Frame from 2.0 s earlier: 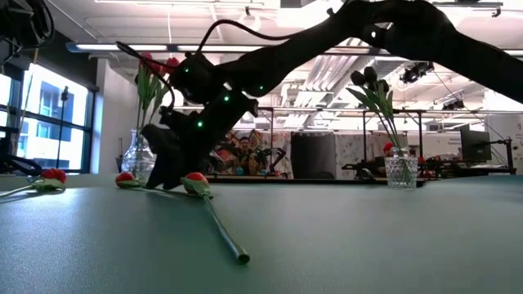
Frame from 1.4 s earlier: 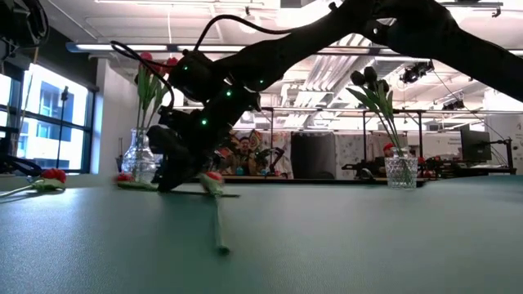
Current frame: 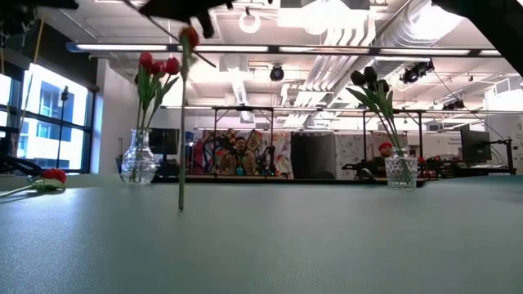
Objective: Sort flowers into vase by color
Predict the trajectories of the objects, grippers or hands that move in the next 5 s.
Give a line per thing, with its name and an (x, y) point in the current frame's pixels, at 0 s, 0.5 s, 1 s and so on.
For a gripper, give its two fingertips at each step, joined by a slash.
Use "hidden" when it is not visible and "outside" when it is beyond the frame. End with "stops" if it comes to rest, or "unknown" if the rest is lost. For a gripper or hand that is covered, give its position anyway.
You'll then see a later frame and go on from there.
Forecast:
red tulip with green stem: (163, 29) (152, 25) (155, 27) (158, 25) (162, 23) (152, 27) (132, 34) hidden hidden hidden hidden
red tulip with green stem: (184, 105) (201, 178) (221, 227) stops
robot's left gripper: (78, 4)/outside outside outside outside outside outside outside outside outside outside outside
robot's right gripper: (142, 12)/(142, 12) outside outside outside outside outside (142, 49)/(153, 59) (138, 90)/(151, 101) (129, 90)/(145, 103) (133, 129)/(151, 139) (126, 130)/(144, 143)

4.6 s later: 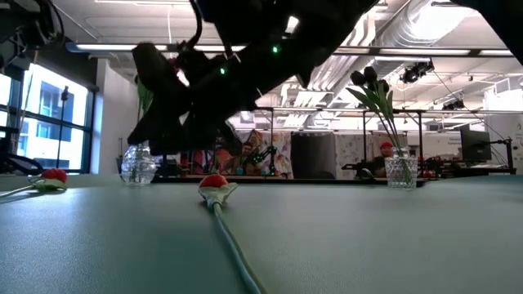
robot's right gripper: (133, 140)/(151, 150) (127, 130)/(144, 143) (128, 131)/(145, 144) (133, 133)/(150, 145) (133, 133)/(149, 145) (126, 132)/(144, 146) (128, 142)/(147, 155) (86, 142)/(107, 156) (45, 147)/(66, 159) (71, 189)/(91, 197) (168, 151)/(186, 150)

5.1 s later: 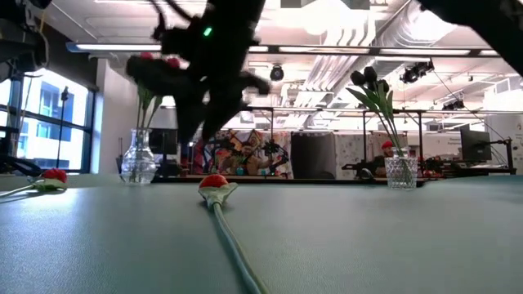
red tulip with green stem: (223, 226) (223, 226) (249, 227) (314, 230) (267, 123) (199, 61) (154, 38) (114, 20) (99, 18) (107, 24) hidden
robot's right gripper: (183, 145)/(202, 142) (194, 138)/(218, 138) (206, 183)/(229, 180) (196, 205)/(206, 204) (190, 94)/(191, 94) outside outside outside outside outside outside

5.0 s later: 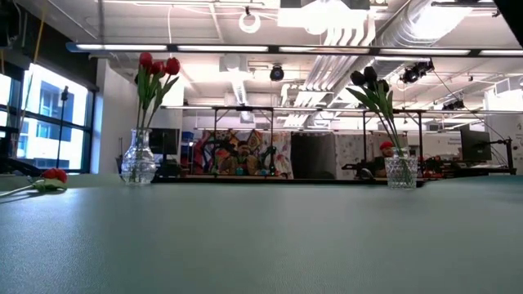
robot's right gripper: outside outside/(169, 7) (161, 78)/(174, 85) (163, 130)/(175, 140) (163, 130)/(175, 141) (164, 131)/(176, 142) (168, 133)/(180, 143) (168, 133)/(180, 143) (168, 133)/(179, 143) (166, 130)/(178, 141) (95, 137)/(112, 147)

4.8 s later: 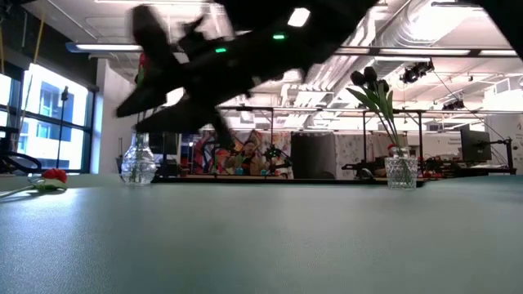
robot's left gripper: outside outside outside outside outside outside outside (99, 7)/outside (97, 24)/(103, 16) (100, 80)/(110, 79) (48, 144)/(63, 146)
robot's right gripper: (125, 114)/(139, 127) (44, 143)/(62, 153) (51, 177)/(69, 186) (81, 152)/(99, 159) (174, 110)/(188, 111) (196, 52)/(206, 55) (245, 3)/(254, 7) (288, 14)/(296, 14) (315, 68)/(324, 72) (321, 120)/(328, 129) (330, 126)/(335, 132)

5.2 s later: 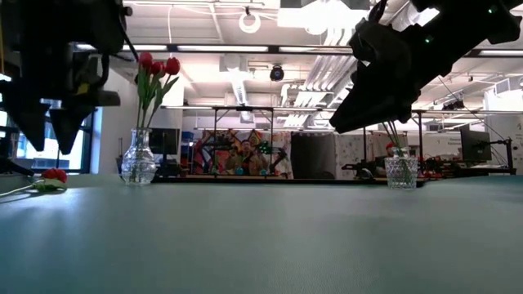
red tulip with green stem: (41, 184) (50, 184) (58, 184) (67, 185) (101, 124) (114, 55) (78, 18) hidden hidden hidden hidden
robot's left gripper: (42, 149)/(64, 152) (14, 172)/(49, 177) (9, 193)/(33, 199) (33, 194)/(35, 195) (106, 130)/(106, 130) (145, 33)/(145, 32) outside outside outside outside outside
robot's right gripper: (331, 125)/(336, 131) (334, 126)/(339, 132) (343, 129)/(348, 134) (343, 130)/(348, 135) (338, 123)/(345, 128) (328, 149)/(337, 155) (321, 184)/(332, 192) (320, 176)/(331, 186) (317, 175)/(328, 185) (305, 164)/(316, 175) (305, 164)/(316, 175)

